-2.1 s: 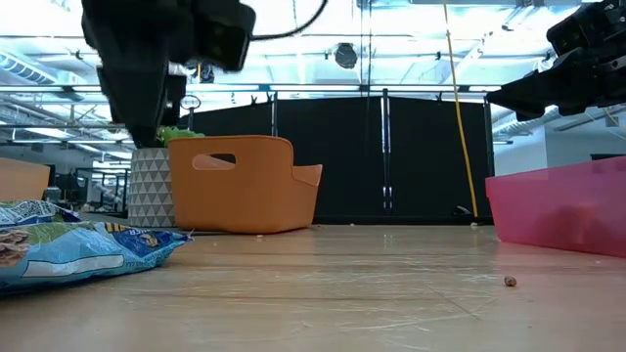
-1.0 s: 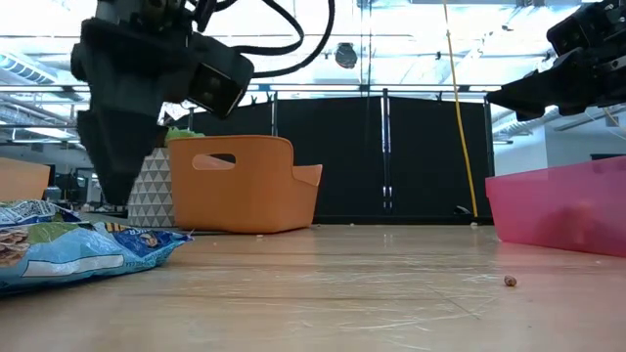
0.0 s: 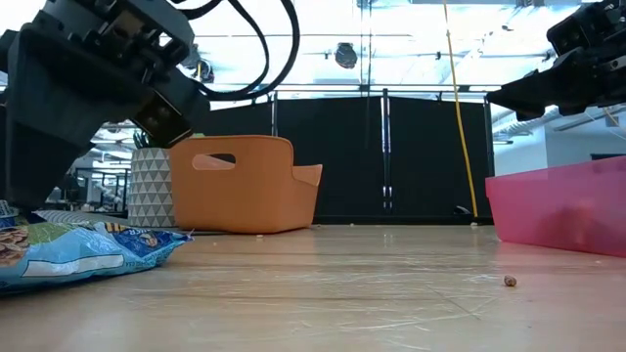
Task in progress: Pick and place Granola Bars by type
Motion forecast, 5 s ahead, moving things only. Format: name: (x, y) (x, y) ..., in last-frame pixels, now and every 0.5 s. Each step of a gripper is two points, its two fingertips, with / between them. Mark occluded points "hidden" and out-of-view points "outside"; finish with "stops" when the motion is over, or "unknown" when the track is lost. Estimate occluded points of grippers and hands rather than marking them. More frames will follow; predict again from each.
green and blue granola bar packet: (0, 219) (11, 219) (21, 219) (73, 200) (125, 130) hidden hidden hidden hidden hidden hidden
light blue granola bar packet: (74, 254) (78, 255) (81, 256) (85, 256) stops
robot's left gripper: outside/(21, 204) outside/(10, 202) outside/(8, 227) (119, 190)/(119, 189) (203, 94)/(203, 93) outside outside outside outside outside outside

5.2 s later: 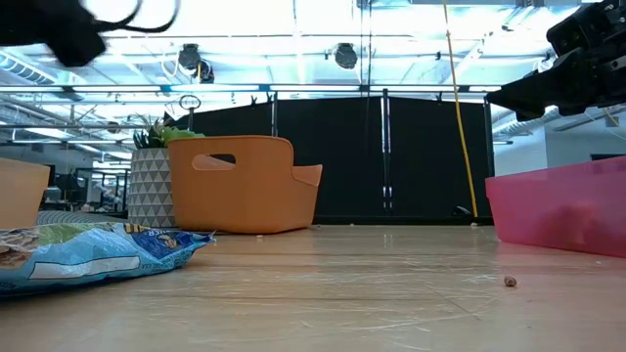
light blue granola bar packet: (88, 256) (88, 256) (88, 256) (88, 256) (84, 252) (74, 235) (127, 78) (133, 78) hidden hidden hidden
robot's left gripper: outside (193, 127)/(201, 103) (171, 203)/(186, 184) (149, 233)/(181, 202) (139, 253)/(167, 230) (154, 247)/(155, 247) (194, 78)/(194, 78) (164, 57)/(164, 57) (170, 44)/(170, 44) (34, 93)/(34, 93) outside

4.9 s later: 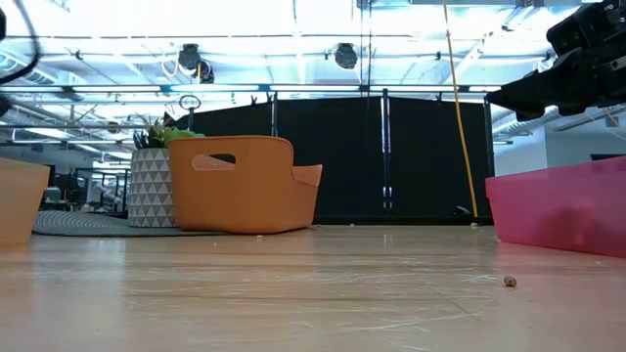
robot's left gripper: outside outside (117, 15)/(116, 7) (190, 90)/(190, 86) (180, 109)/(180, 106) (164, 109)/(162, 107) stops

